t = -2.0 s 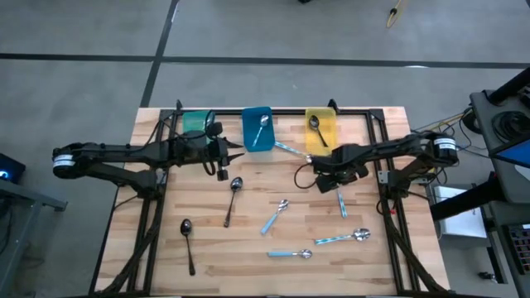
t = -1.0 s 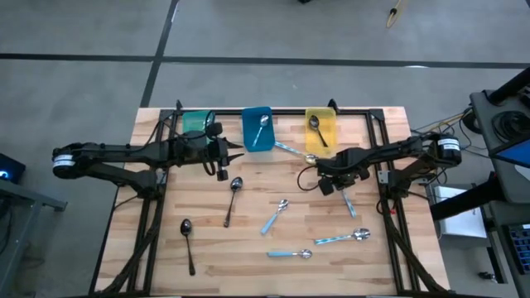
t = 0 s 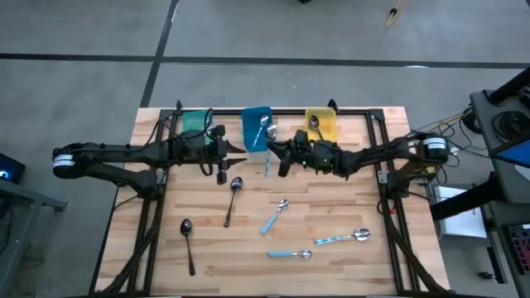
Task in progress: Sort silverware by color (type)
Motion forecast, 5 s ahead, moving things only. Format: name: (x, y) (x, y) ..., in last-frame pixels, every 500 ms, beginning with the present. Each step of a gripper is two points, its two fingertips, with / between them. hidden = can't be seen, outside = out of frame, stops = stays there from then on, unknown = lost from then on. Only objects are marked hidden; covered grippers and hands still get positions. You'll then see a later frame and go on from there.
spoon with blue-and-white patterned handle: (269, 151) (262, 151) (254, 151) (248, 153) (246, 163) (242, 178) (237, 195) (227, 204) (245, 213) stops
robot's left gripper: (246, 153)/(246, 158) (248, 158)/(248, 164) (248, 156)/(247, 164) (248, 161)/(248, 162) (249, 172)/(249, 172) (245, 188)/(245, 188) (236, 203)/(236, 203) (225, 216)/(225, 216) (235, 224)/(235, 224) (237, 226)/(237, 226) (239, 226)/(239, 226)
robot's right gripper: (267, 143)/(267, 143) (251, 146)/(251, 146) (246, 148)/(246, 148) (246, 148)/(246, 148) (244, 162)/(244, 157) (249, 174)/(249, 163) (258, 175)/(257, 163) (264, 175)/(262, 163) (261, 185)/(257, 173) (265, 199)/(260, 190) (265, 203)/(260, 193)

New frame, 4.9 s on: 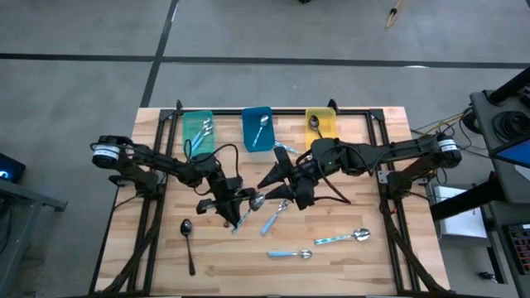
spoon with blue-and-white patterned handle: (248, 213) (253, 213) (253, 214) (253, 215) (254, 212) (261, 197) (267, 179) (263, 162) (260, 146) (260, 142) (259, 139)
robot's left gripper: (239, 226)/(239, 226) (243, 223)/(243, 224) (244, 223)/(244, 224) (245, 224)/(244, 224) (253, 215)/(246, 218) (256, 190)/(250, 194) (260, 157)/(256, 161) (271, 148)/(270, 154) (250, 146)/(252, 153) (251, 143)/(254, 149) (255, 133)/(259, 139)
robot's right gripper: (265, 198)/(260, 189) (259, 206)/(254, 197) (257, 204)/(255, 199) (259, 203)/(259, 203) (261, 202)/(260, 202) (269, 188)/(269, 188) (284, 159)/(284, 159) (290, 144)/(290, 144) (276, 133)/(276, 133) stops

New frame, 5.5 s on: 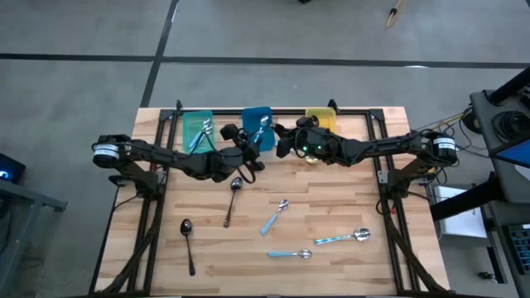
spoon with blue-and-white patterned handle: (259, 135) (259, 135) (259, 134) (255, 135) (251, 136) (247, 134) (247, 124) (252, 122) stops
robot's left gripper: (258, 131)/(261, 137) (257, 131)/(260, 136) (256, 131)/(259, 134) (257, 134)/(257, 134) (255, 141)/(255, 142) (242, 137)/(242, 137) (250, 122)/(250, 123) (255, 121)/(256, 121) stops
robot's right gripper: (276, 129)/(276, 129) (274, 127)/(275, 127) (273, 129)/(273, 129) (270, 130)/(270, 130) (268, 134)/(270, 132) (274, 132)/(280, 126) (299, 135)/(302, 129) (308, 145)/(310, 140) (313, 148)/(314, 143) stops

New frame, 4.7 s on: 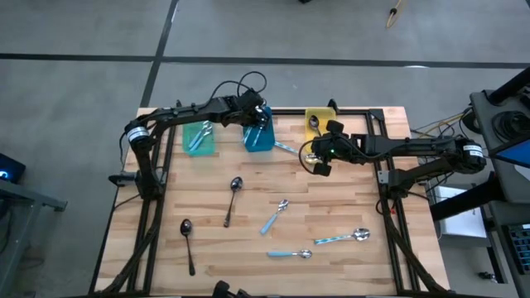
spoon with blue-and-white patterned handle: (253, 123) (254, 122) (254, 124) (254, 128) stops
robot's left gripper: (255, 119)/(256, 120) (255, 119)/(256, 119) (256, 120)/(256, 120) (255, 126)/(256, 126) (257, 128)/(257, 128) (256, 127)/(256, 127) (253, 130)/(254, 131) (260, 129)/(260, 129) stops

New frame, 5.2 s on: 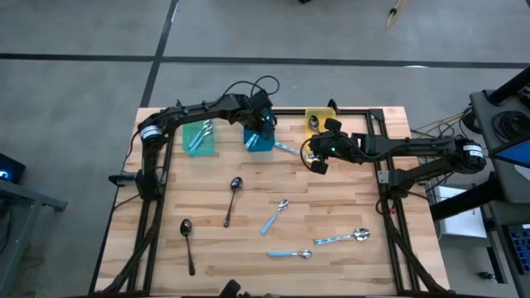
robot's left gripper: (257, 127)/(260, 129) (256, 130)/(260, 134) (255, 132)/(259, 135) (256, 133)/(257, 134) (258, 131)/(259, 132) (256, 127)/(257, 128) (257, 126)/(260, 128) (254, 141)/(257, 144) (236, 160)/(238, 163) (229, 170)/(230, 173) (237, 165)/(239, 169)
robot's right gripper: (309, 144)/(310, 141) (308, 144)/(309, 141) (308, 144)/(309, 141) (308, 144)/(309, 141) (308, 144)/(309, 141) (308, 144)/(309, 141) (308, 143)/(309, 141) (300, 143)/(301, 140) (300, 145)/(301, 142) (290, 141)/(291, 138) (283, 163)/(284, 161)

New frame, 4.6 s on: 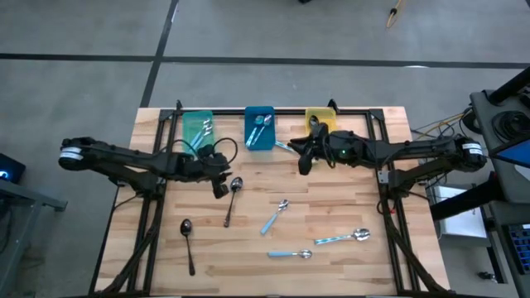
robot's left gripper: (230, 168)/(232, 172) (238, 166)/(239, 169) (233, 170)/(234, 173) (215, 185)/(218, 188) (227, 189)/(230, 192) (230, 194)/(236, 200) (233, 196)/(233, 197) (237, 195)/(237, 195) (253, 203)/(253, 203) (248, 214)/(248, 214) (252, 209)/(252, 209)
robot's right gripper: (288, 144)/(290, 141) (281, 167)/(282, 164) (280, 188)/(281, 185) (283, 187)/(284, 185) (284, 188)/(285, 184) (285, 185)/(286, 182) (285, 185)/(286, 181) (282, 188)/(282, 185) (278, 192)/(279, 189) (267, 203)/(267, 200) (263, 198)/(264, 194)

